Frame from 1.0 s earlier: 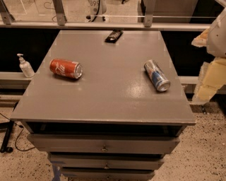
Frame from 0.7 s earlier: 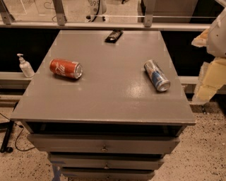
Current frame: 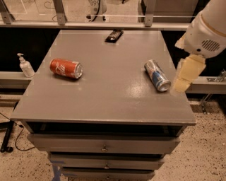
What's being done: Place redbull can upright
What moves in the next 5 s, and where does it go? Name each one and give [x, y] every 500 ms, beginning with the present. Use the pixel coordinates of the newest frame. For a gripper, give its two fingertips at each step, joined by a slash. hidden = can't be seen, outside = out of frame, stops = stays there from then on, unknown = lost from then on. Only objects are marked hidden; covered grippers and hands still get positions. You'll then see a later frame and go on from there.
blue and silver Red Bull can: [157, 76] [157, 76] [157, 76] [157, 76] [157, 76] [157, 76] [157, 77] [155, 68] [147, 55] [145, 43] [144, 39]
white robot gripper with yellow fingers: [174, 93]/[176, 45] [158, 79]/[174, 44] [148, 69]/[174, 46] [141, 66]/[174, 53] [132, 68]/[172, 60] [136, 72]/[165, 63] [144, 73]/[159, 68] [141, 61]/[155, 56] [135, 47]/[145, 41] [136, 33]/[142, 27] [137, 29]/[142, 23]

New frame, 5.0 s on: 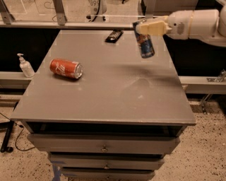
blue and silver Red Bull can: [144, 39] [145, 42] [144, 42] [144, 41] [147, 40] [152, 39] [158, 40] [164, 41] [167, 45] [166, 46] [166, 47]
white robot gripper with yellow fingers: [137, 29]/[142, 23] [140, 34]/[145, 25] [140, 35]/[146, 26] [140, 35]/[146, 25] [144, 35]/[150, 24] [150, 36]/[156, 23] [156, 37]/[164, 25] [162, 38]/[169, 27] [165, 42]/[172, 31] [165, 43]/[172, 33] [165, 44]/[172, 34]

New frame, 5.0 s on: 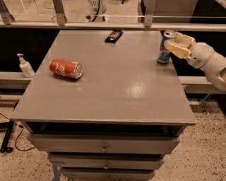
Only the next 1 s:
white robot gripper with yellow fingers: [165, 44]/[172, 34] [166, 45]/[176, 33] [164, 52]/[182, 33]

